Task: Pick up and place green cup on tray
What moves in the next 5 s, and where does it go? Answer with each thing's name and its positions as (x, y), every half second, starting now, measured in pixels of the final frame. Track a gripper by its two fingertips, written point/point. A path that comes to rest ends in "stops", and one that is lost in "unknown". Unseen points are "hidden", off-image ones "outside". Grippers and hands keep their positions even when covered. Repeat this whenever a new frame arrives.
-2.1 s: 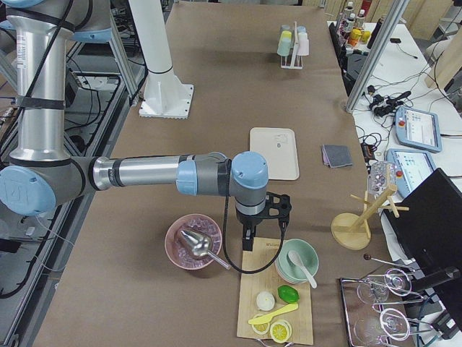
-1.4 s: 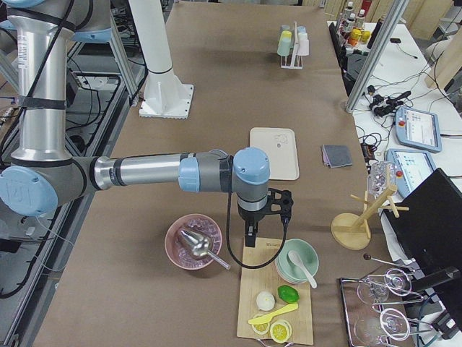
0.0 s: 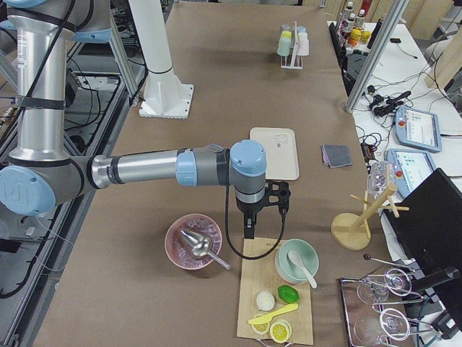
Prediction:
robot's left gripper: outside outside outside outside outside outside outside/(269, 6) (269, 9)/(267, 16) (271, 26)/(261, 35) (268, 32)/(255, 41) (269, 32)/(257, 36)
robot's right gripper: (253, 209)/(251, 235) (252, 208)/(251, 234) (257, 201)/(257, 226) (267, 184)/(269, 207) (284, 164)/(287, 185) (288, 170)/(289, 190) (290, 169)/(292, 187) (284, 167)/(286, 183) (279, 172)/(281, 186) (277, 176)/(278, 183) (277, 177)/(278, 184)

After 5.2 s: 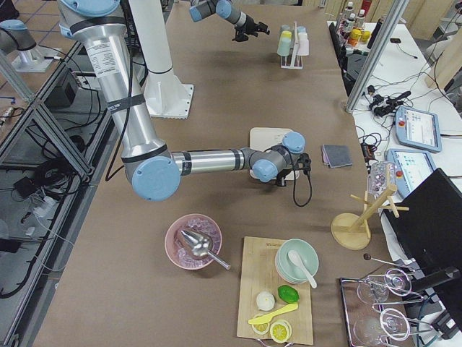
cream rectangular tray: (274, 153) (274, 153) (274, 153) (275, 143) (276, 134) (270, 120) (261, 104) (256, 101) stops
light green cup: (284, 46) (284, 46) (284, 46) (284, 46) (284, 46) (284, 46) (284, 46) (284, 46) (284, 45) (287, 40) (290, 35)
robot's left gripper: (269, 33)/(259, 35) (273, 35)/(265, 32) (273, 44)/(266, 38) (274, 49)/(267, 43) (275, 51)/(269, 44) (279, 51)/(272, 44) (283, 52)/(276, 46) (286, 51)/(278, 44) (286, 51)/(279, 43) (289, 47)/(283, 41) (293, 42)/(288, 36)
robot's right gripper: (277, 177)/(278, 184) (277, 176)/(278, 183) (277, 178)/(277, 181) (278, 175)/(278, 176) (280, 164)/(280, 165) (275, 138)/(274, 138) (255, 119)/(255, 119) (252, 117)/(252, 117) (258, 121)/(258, 121) (259, 119)/(259, 119) (261, 116)/(261, 116)

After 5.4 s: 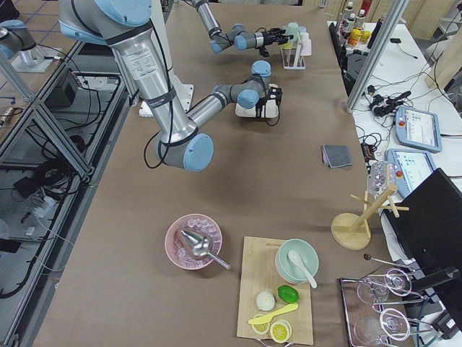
light green cup: (292, 31) (289, 24) (287, 19) (278, 46) (270, 69) (267, 78) (265, 86) (262, 91) (259, 93) stops
robot's left gripper: (293, 36)/(289, 31) (290, 25)/(286, 20) (289, 22)/(286, 23) (286, 42)/(280, 50) (274, 67)/(264, 74) (268, 81)/(257, 83) (268, 87)/(258, 89) (266, 90)/(257, 92) (264, 92)/(254, 94) (266, 89)/(252, 91) (271, 81)/(257, 84)
robot's right gripper: (259, 117)/(259, 117) (258, 118)/(258, 119) (258, 116)/(258, 122) (261, 115)/(261, 127) (269, 128)/(271, 142) (278, 149)/(282, 164) (281, 173)/(286, 191) (265, 214)/(270, 236) (240, 230)/(241, 256) (236, 232)/(236, 258) (237, 233)/(237, 260)

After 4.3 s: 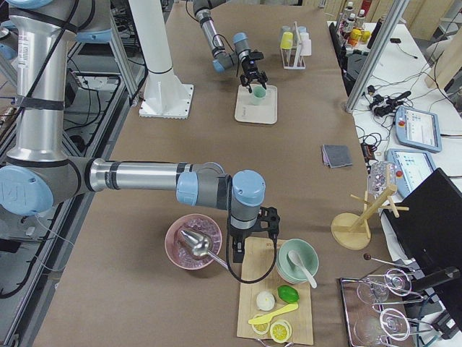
robot's left gripper: (265, 91)/(253, 93) (267, 86)/(254, 88) (277, 73)/(263, 77) (297, 47)/(286, 55) (314, 19)/(305, 32) outside/(306, 8) outside outside/(269, 4) (259, 1)/(262, 7) outside/(262, 3) outside
robot's right gripper: (236, 232)/(237, 258) (236, 233)/(236, 259) (237, 234)/(237, 260) (238, 233)/(238, 259) (239, 231)/(239, 257) (239, 231)/(239, 257) (239, 231)/(239, 257) (239, 231)/(239, 257) (241, 229)/(242, 255) (246, 225)/(251, 250) (246, 225)/(251, 251)

